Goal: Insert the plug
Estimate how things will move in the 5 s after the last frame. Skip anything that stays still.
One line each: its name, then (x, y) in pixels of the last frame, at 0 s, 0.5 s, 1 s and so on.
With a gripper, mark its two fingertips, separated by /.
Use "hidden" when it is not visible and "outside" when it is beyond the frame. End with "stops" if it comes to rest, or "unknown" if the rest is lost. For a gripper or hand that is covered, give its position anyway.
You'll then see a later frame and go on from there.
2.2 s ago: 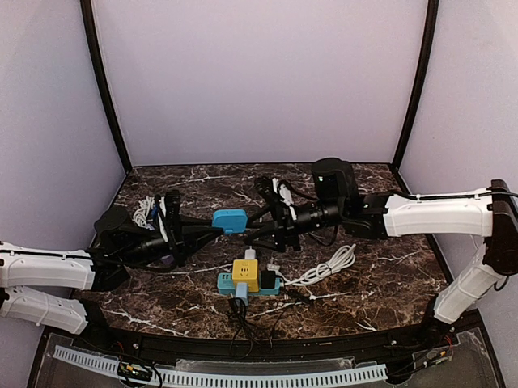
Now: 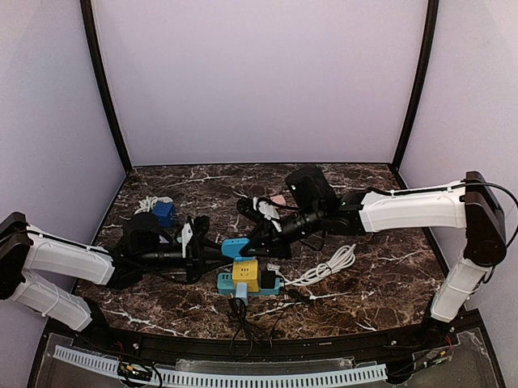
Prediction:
light blue plug adapter: (236, 248) (237, 249) (237, 250) (238, 251) (239, 252) (239, 253) (240, 254) (240, 255) stops
right gripper: (240, 253)/(246, 240) (240, 254)/(247, 241) (241, 255)/(247, 242) (241, 255)/(248, 243) (242, 256)/(248, 244) (242, 257)/(249, 245) (243, 258)/(249, 246) (243, 258)/(250, 247) stops

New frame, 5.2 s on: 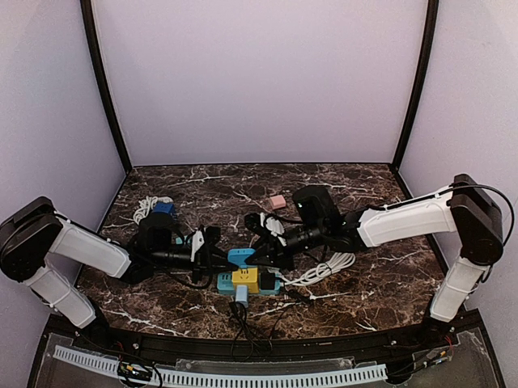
light blue plug adapter: (242, 258) (243, 260) (244, 262) (243, 262) (243, 258) (243, 252) (238, 243) (237, 242) (237, 243) stops
left gripper: (234, 259)/(238, 268) (234, 261)/(238, 270) (234, 258)/(239, 279) (233, 256)/(240, 286) (233, 255)/(240, 286) (233, 254)/(240, 282) (230, 243)/(240, 268) (229, 242)/(240, 262) (230, 244)/(239, 259) stops
right gripper: (245, 261)/(252, 250) (245, 266)/(252, 253) (245, 268)/(252, 255) (244, 268)/(251, 255) (243, 264)/(251, 251) (243, 258)/(251, 244) (238, 250)/(247, 236) (236, 248)/(246, 235) (236, 250)/(246, 236) (237, 252)/(247, 238) (239, 254)/(248, 239)

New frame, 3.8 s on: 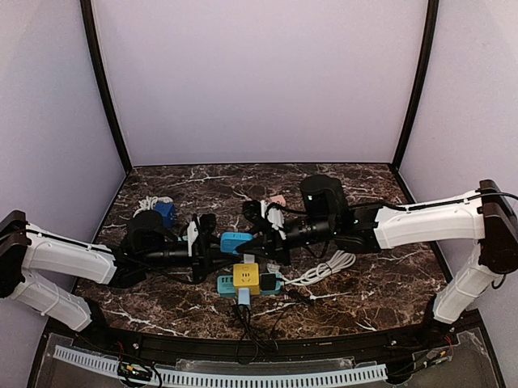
light blue plug adapter: (236, 242) (238, 244) (239, 245) (240, 246) (240, 246) (241, 248) (241, 254) (242, 259) stops
left gripper: (230, 243)/(240, 259) (230, 245)/(239, 259) (231, 246)/(237, 257) (231, 246)/(238, 257) (231, 246)/(238, 257) (232, 247)/(238, 259) (234, 251)/(238, 264) (234, 255)/(238, 267) (234, 259)/(237, 269) stops
right gripper: (236, 249)/(246, 236) (237, 251)/(247, 237) (238, 253)/(247, 239) (239, 257)/(248, 240) (239, 261)/(248, 242) (239, 262)/(248, 244) (241, 267)/(249, 250) (242, 271)/(250, 254) (242, 272)/(250, 255) (245, 271)/(251, 256) (247, 270)/(253, 256)

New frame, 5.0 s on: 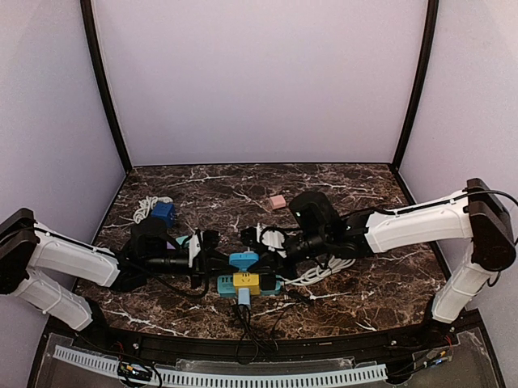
left gripper: (235, 260)/(238, 270) (235, 261)/(238, 270) (235, 261)/(238, 271) (235, 262)/(238, 271) (235, 262)/(238, 272) (235, 262)/(238, 272) (234, 261)/(238, 278) (233, 259)/(238, 288) stops

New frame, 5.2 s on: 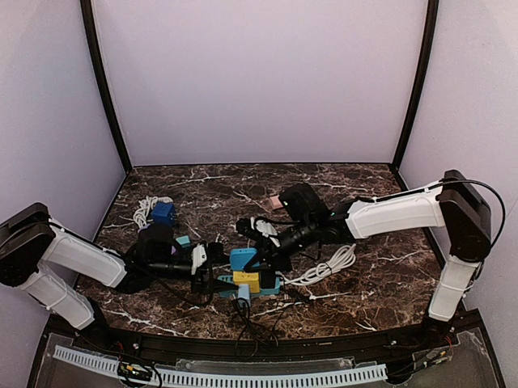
light blue plug adapter: (244, 259) (244, 260) (244, 259) (245, 257) (247, 253) (246, 250) (243, 247) (242, 245) (249, 251) (253, 257) (249, 260)
left gripper: (232, 259)/(239, 287) (233, 258)/(239, 280) (235, 256)/(239, 272) (236, 255)/(241, 266) (238, 252)/(242, 261) (237, 250)/(241, 258) (234, 248)/(238, 256) (233, 247)/(237, 255) (240, 253)/(244, 261) (244, 258)/(248, 266) (240, 261)/(244, 269)
right gripper: (244, 269)/(252, 253) (244, 270)/(252, 253) (243, 269)/(252, 253) (244, 270)/(253, 253) (247, 272)/(255, 252) (247, 271)/(254, 254) (247, 269)/(251, 257) (252, 270)/(253, 259) (258, 264)/(260, 251) (259, 263)/(264, 248) (249, 271)/(258, 254)

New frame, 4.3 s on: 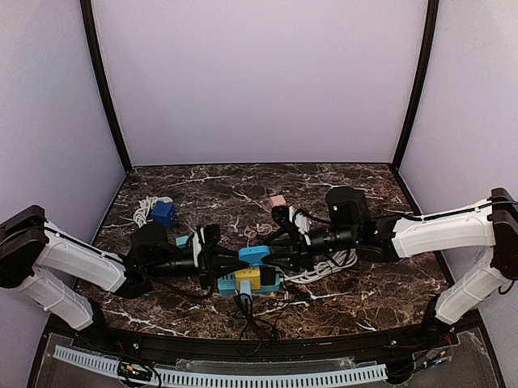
light blue plug adapter: (254, 255) (250, 259) (246, 259) (245, 256) (244, 252) (243, 251) (242, 253) (242, 251) (244, 247) (245, 248) (245, 253)
left gripper: (245, 257)/(249, 264) (242, 260)/(246, 268) (236, 259)/(239, 274) (233, 256)/(236, 276) (230, 254)/(235, 277) (229, 252)/(235, 272) (231, 254)/(235, 266) (231, 253)/(236, 266) (231, 251)/(237, 275) (231, 248)/(240, 276) (233, 248)/(241, 277)
right gripper: (262, 260)/(265, 247) (252, 268)/(260, 252) (244, 271)/(256, 254) (242, 267)/(255, 250) (241, 264)/(254, 247) (240, 264)/(254, 246) (240, 266)/(253, 247) (241, 261)/(253, 245) (244, 254)/(254, 240) (244, 254)/(254, 240) (244, 259)/(254, 245)

